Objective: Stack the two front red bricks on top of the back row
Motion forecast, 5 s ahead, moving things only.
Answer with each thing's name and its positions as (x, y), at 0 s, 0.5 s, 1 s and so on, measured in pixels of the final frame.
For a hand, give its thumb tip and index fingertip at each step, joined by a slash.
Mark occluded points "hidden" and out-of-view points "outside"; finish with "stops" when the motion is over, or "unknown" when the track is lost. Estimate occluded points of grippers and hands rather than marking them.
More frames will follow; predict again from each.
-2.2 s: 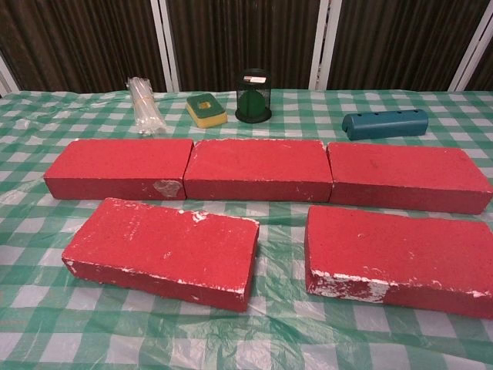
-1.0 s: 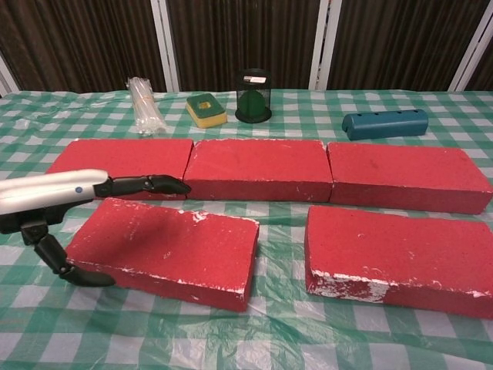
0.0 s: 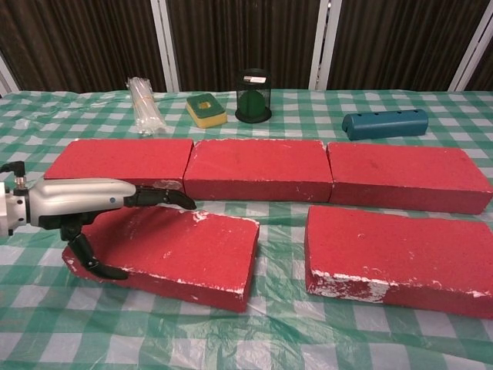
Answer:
red brick with chipped edges: (164, 253) (162, 254) (148, 240) (148, 145) (191, 134) (197, 141) (201, 147) stops
left robot hand: (128, 276)/(196, 207) (122, 278)/(190, 207) (106, 262)/(180, 187) (121, 169)/(171, 96) (170, 152)/(206, 91) (177, 158)/(212, 99) (180, 164)/(216, 106) (182, 165)/(219, 109) (182, 163)/(220, 110) (165, 164)/(206, 109) (90, 188)/(143, 119)

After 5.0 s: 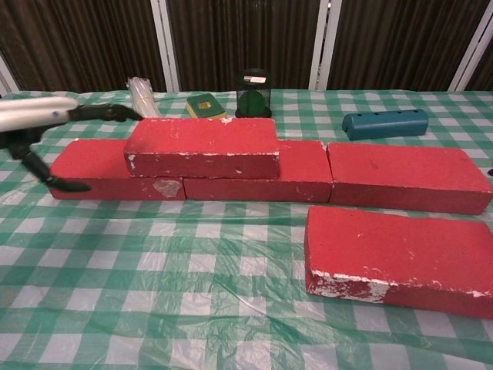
red brick with large white patch: (411, 261) (411, 261) (411, 263) (415, 204) (407, 126) (389, 120) (371, 138) (363, 143) (365, 148) stops
left robot hand: (90, 188)/(143, 119) (0, 262)/(47, 175) (0, 267)/(48, 177) (0, 263)/(42, 174) (0, 265)/(39, 177) (0, 259)/(33, 170) (0, 252)/(29, 163) stops
right robot hand: (491, 266)/(488, 173) (426, 301)/(375, 202) (409, 298)/(369, 210) (417, 238)/(378, 150) (409, 154)/(371, 78) (390, 141)/(354, 81) (376, 157)/(339, 102) (367, 161)/(333, 108) (368, 166)/(333, 113) (367, 168)/(333, 115) (365, 169)/(333, 116)

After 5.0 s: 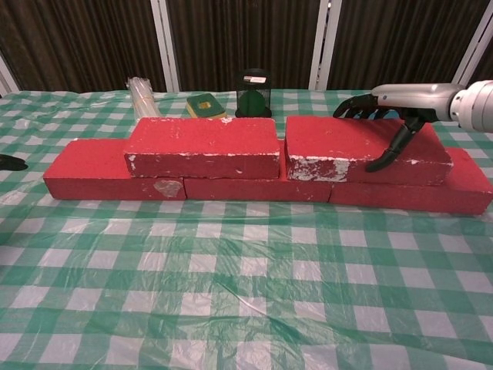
red brick with large white patch: (365, 150) (362, 151) (362, 152) (362, 153) (362, 153) (362, 153) (362, 153) (360, 153) (355, 154) stops
left robot hand: (0, 255)/(28, 166) (0, 254)/(28, 166) (0, 254)/(28, 166) (0, 253)/(27, 165) (0, 252)/(27, 164) (0, 250)/(26, 161) (0, 249)/(27, 160) (0, 250)/(28, 161) (0, 249)/(27, 160) (0, 245)/(23, 157) outside
right robot hand: (365, 169)/(333, 116) (361, 168)/(332, 112) (360, 170)/(330, 112) (358, 170)/(329, 113) (361, 160)/(332, 102) (434, 138)/(407, 77) (477, 148)/(451, 88) (463, 169)/(439, 114) (447, 171)/(425, 117) (456, 161)/(432, 107) outside

